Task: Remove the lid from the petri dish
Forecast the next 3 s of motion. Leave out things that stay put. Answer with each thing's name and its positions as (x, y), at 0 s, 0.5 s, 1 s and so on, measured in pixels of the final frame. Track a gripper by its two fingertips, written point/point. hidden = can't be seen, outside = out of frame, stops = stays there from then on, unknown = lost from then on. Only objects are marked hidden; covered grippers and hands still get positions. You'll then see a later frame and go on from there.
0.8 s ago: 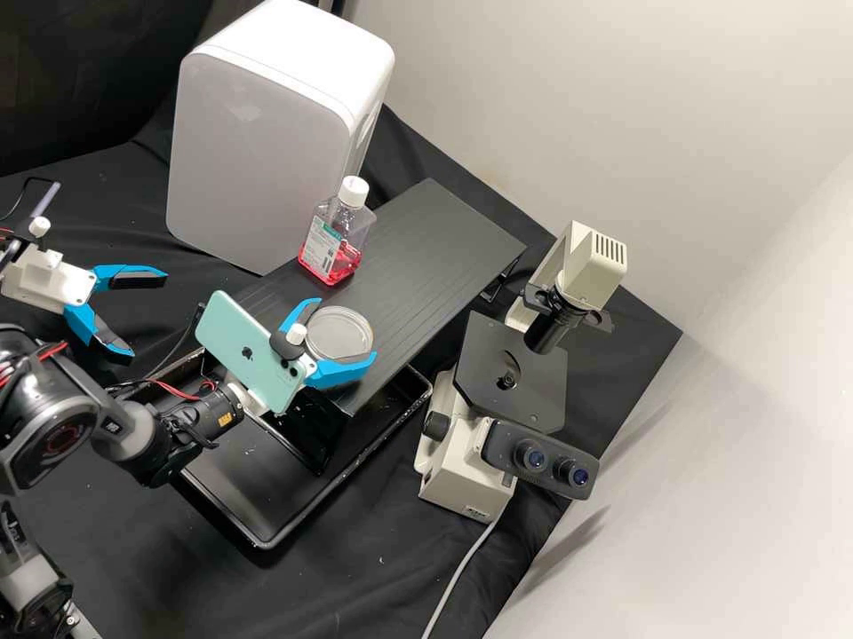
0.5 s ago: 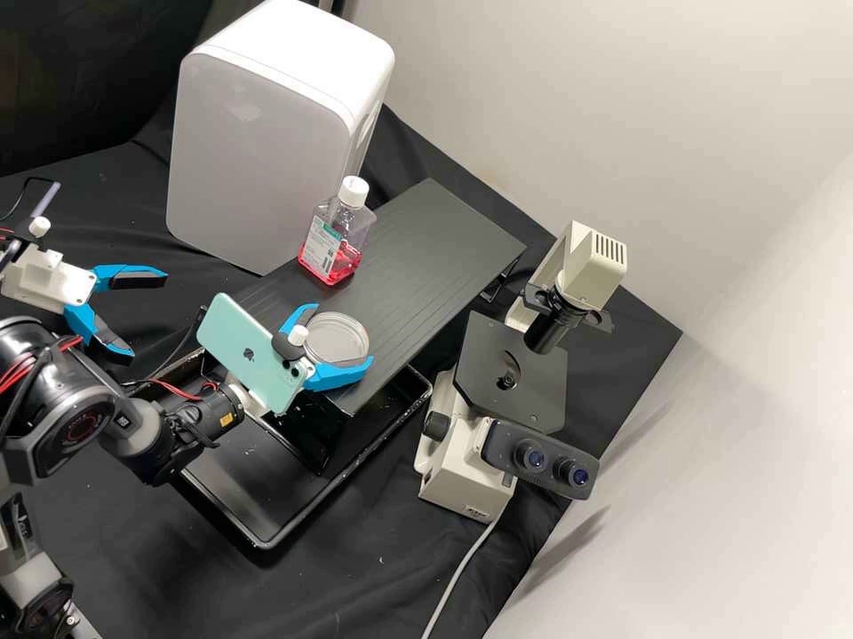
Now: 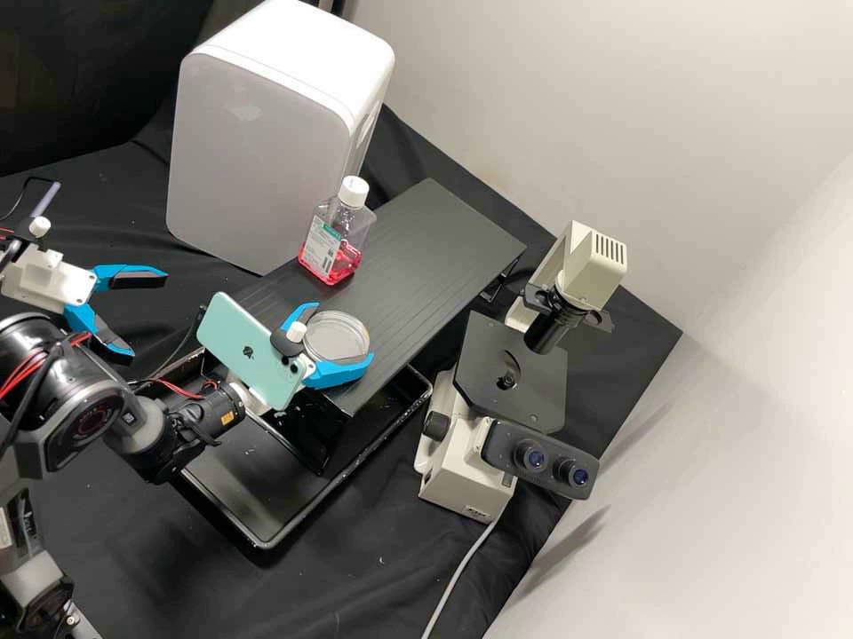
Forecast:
clear petri dish with lid: (335, 339) (339, 330) (341, 329) (346, 330) (351, 333) (354, 336) (357, 338)
robot's right gripper: (365, 359)/(313, 310) (371, 348)/(318, 302) (378, 354)/(327, 307) (386, 363)/(336, 315) (395, 381)/(327, 313) (399, 385)/(331, 316) (399, 389)/(332, 318)

